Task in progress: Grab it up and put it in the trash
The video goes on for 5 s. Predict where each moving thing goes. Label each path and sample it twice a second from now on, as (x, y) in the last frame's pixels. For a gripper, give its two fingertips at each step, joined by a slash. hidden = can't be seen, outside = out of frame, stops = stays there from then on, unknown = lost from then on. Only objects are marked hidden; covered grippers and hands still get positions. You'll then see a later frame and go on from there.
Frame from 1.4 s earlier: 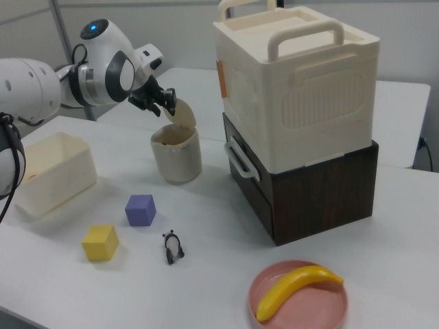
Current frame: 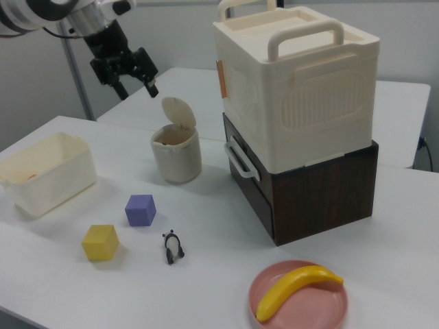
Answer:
gripper: (154, 96)/(127, 98) (147, 117)/(120, 119) (141, 120)/(114, 119) (141, 116)/(114, 115) (138, 120)/(124, 120) (132, 121)/(131, 121) (142, 119)/(121, 118) (136, 122)/(129, 121) (142, 120)/(121, 118) (144, 117)/(117, 115) (146, 117)/(119, 115)

